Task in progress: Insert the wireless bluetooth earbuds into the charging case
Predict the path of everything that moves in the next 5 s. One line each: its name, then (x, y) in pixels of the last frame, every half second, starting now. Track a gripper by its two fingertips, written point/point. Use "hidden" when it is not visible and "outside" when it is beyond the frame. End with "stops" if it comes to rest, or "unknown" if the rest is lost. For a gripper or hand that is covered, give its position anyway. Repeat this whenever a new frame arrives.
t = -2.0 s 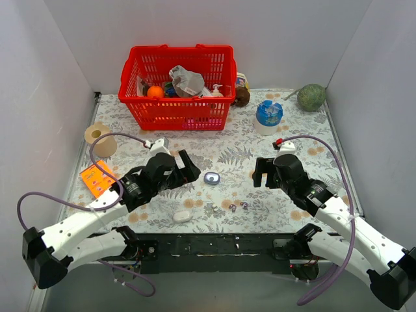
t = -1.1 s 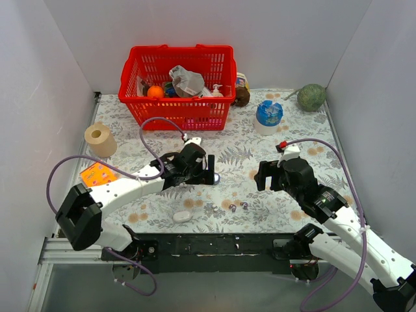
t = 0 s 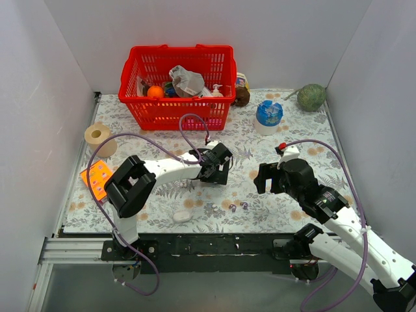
robot's left gripper: (197, 178)/(220, 181) (199, 180)/(220, 182) (201, 179)/(217, 181) (200, 166)/(215, 171) (200, 168)/(212, 181) (204, 172)/(214, 186) stops
robot's right gripper: (255, 180)/(276, 176) (255, 180)/(276, 176) (255, 180)/(276, 176) (249, 170)/(270, 164) (225, 167)/(241, 160) (204, 173)/(221, 164) (208, 177)/(224, 169) (210, 175)/(226, 168) (216, 169)/(234, 162) (210, 170)/(223, 164) (210, 172)/(218, 168)

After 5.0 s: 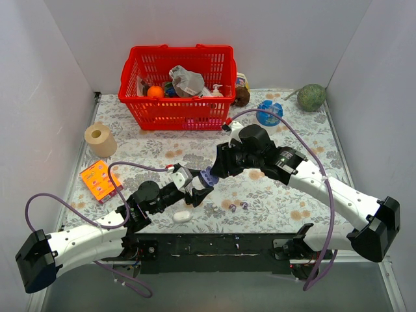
purple earbud charging case: (209, 177) (209, 177) (209, 176) (206, 174) (205, 174) (204, 173) (212, 159) (223, 168) (224, 182) (221, 186) (222, 187)
robot's left gripper: (203, 172)/(213, 187) (203, 171)/(214, 186) (204, 170)/(214, 185) (200, 168)/(211, 183) (199, 168)/(210, 183) (199, 167)/(210, 182) (197, 164)/(213, 181) (207, 172)/(219, 193) (220, 180)/(226, 200) (223, 184)/(226, 198) (225, 189)/(226, 197)
robot's right gripper: (210, 172)/(218, 168) (214, 171)/(214, 171) (214, 172)/(219, 169) (209, 172)/(218, 169) (207, 169)/(211, 168) (207, 170)/(209, 169) (215, 155)/(217, 154) (228, 170)/(230, 167) (225, 176)/(226, 173) (222, 179)/(223, 176) (221, 180)/(222, 177)

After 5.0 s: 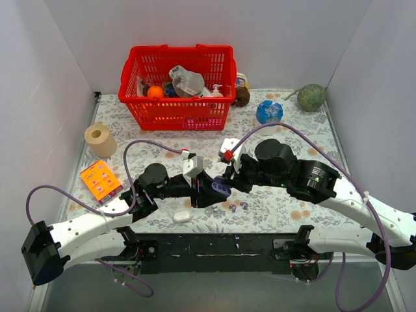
purple earbud charging case: (222, 187) (221, 187) (221, 186) (212, 185) (191, 183) (184, 184) (186, 185) (187, 186) (188, 186) (188, 186) (190, 183)
purple earbud: (244, 205) (244, 205) (244, 205) (244, 205) (244, 205) hidden (244, 205) (244, 205) (244, 205) (244, 206) (243, 193)
robot's left gripper: (225, 189)/(226, 197) (225, 185)/(227, 198) (225, 188)/(227, 196) (221, 188)/(222, 196) (195, 183)/(197, 192) (192, 185)/(195, 193) (194, 186)/(196, 194) stops
robot's right gripper: (221, 180)/(222, 177) (221, 181)/(222, 178) (220, 180)/(222, 176) (215, 182)/(223, 167) (231, 179)/(243, 170) (243, 201)/(255, 197) (243, 200)/(251, 198) (243, 202)/(251, 201) (243, 205)/(249, 204) (244, 205)/(246, 204) (246, 198)/(248, 198)

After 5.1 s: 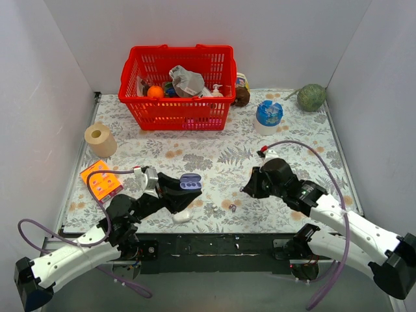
purple earbud charging case: (190, 182) (206, 169) (222, 156) (228, 152) (241, 151) (246, 147) stops
purple earbud: (243, 190) (242, 172) (242, 160) (239, 155) (245, 138) (251, 140) (251, 143) stops
robot's left gripper: (198, 183)/(201, 190) (217, 168)/(221, 174) (231, 154)/(235, 160) (234, 153)/(238, 159) (246, 153)/(250, 159) (252, 149)/(255, 155) (253, 148)/(256, 154) stops
robot's right gripper: (245, 189)/(246, 188) (250, 150)/(252, 149) (247, 153)/(249, 152) (241, 154)/(243, 153) (247, 136)/(249, 135) (254, 139)/(256, 138) (253, 141)/(256, 140) (255, 144)/(257, 143) (255, 144)/(257, 144) (252, 145)/(260, 143) (252, 145)/(261, 143)

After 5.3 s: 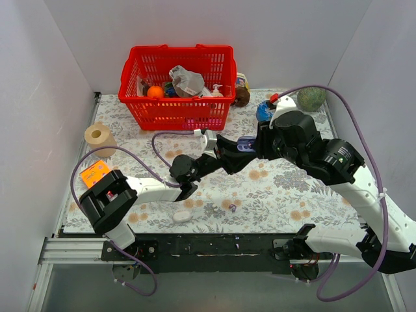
purple earbud charging case: (247, 144) (247, 144) (239, 153) (234, 162) (228, 170) (225, 168) (221, 164) (210, 160) (199, 156) (200, 171) (199, 184)
purple earbud: (252, 146) (251, 146) (243, 155) (238, 164) (233, 174) (232, 177) (230, 183) (215, 200) (200, 217) stops
robot's left gripper: (254, 146)/(257, 153) (254, 146)/(257, 153) (249, 153)/(252, 160) (240, 168)/(241, 174) (237, 173)/(236, 181) (231, 176)/(230, 186) (234, 161)/(235, 171) (225, 150)/(229, 158) (208, 156)/(212, 162) (207, 170)/(209, 175) (208, 192)/(208, 200)
robot's right gripper: (253, 145)/(263, 142) (253, 145)/(263, 143) (257, 145)/(267, 142) (243, 164)/(251, 161) (244, 164)/(254, 160) (238, 169)/(245, 165) (234, 163)/(241, 160) (248, 157)/(259, 154) (257, 179)/(261, 178) (246, 180)/(253, 178) (242, 202)/(250, 199)

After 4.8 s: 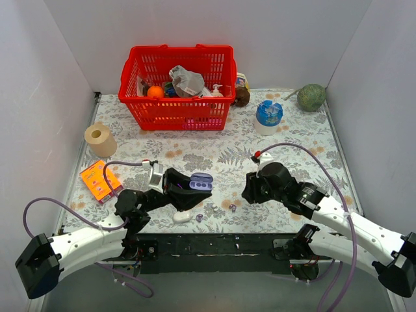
purple earbud charging case: (202, 182) (195, 189) stops
purple earbud: (233, 208) (233, 208) (233, 208) (233, 208) (233, 208) (234, 209) (237, 213) (242, 216) (242, 216) hidden (224, 222)
robot's left gripper: (210, 184)/(211, 192) (200, 195)/(200, 204) (202, 195)/(203, 203) (202, 194)/(203, 203) (202, 195)/(203, 203) (201, 195)/(203, 203) (201, 194)/(202, 202) (208, 191)/(210, 199) (204, 191)/(205, 199) stops
robot's right gripper: (242, 194)/(250, 191) (240, 208)/(248, 204) (237, 206)/(244, 203) (234, 205)/(241, 202) (231, 205)/(237, 202) (231, 205)/(231, 205) (237, 204)/(237, 204) (238, 200)/(244, 198) (240, 215)/(248, 211) (241, 217)/(246, 215) (240, 212)/(240, 212)

